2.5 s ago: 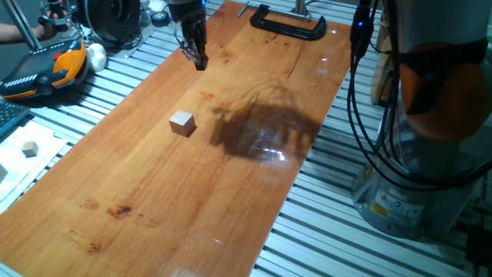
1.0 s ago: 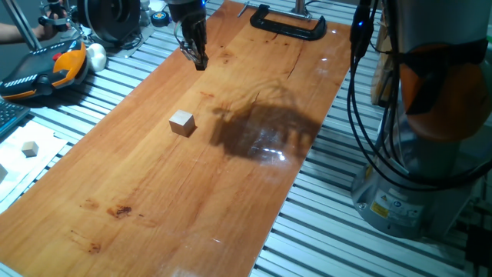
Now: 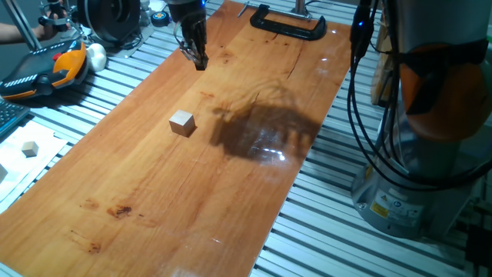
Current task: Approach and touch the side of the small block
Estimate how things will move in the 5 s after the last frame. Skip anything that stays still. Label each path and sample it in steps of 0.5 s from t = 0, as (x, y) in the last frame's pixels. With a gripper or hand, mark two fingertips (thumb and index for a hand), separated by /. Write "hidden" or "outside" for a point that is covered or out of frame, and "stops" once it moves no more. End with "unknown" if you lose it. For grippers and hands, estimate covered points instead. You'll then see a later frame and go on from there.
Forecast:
human hand: (56, 16)/(65, 11) (56, 16)/(65, 11) (56, 16)/(65, 11) (56, 16)/(65, 11) (56, 16)/(65, 11) (56, 16)/(65, 11) (56, 16)/(65, 10) (50, 11)/(60, 6) (41, 4)/(50, 2) outside outside

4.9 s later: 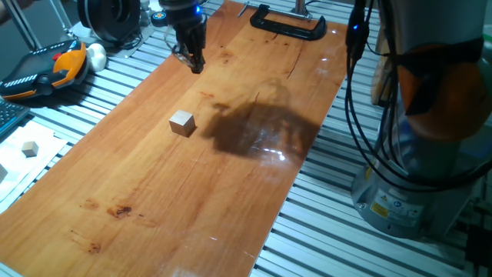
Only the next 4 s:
gripper: (199, 69)/(199, 69) (194, 77)/(194, 77) (192, 88)/(192, 88) (191, 98)/(191, 98) (192, 107)/(192, 107) (192, 116)/(192, 116) (194, 114)/(194, 114) (198, 108)/(198, 108) (197, 104)/(197, 104)

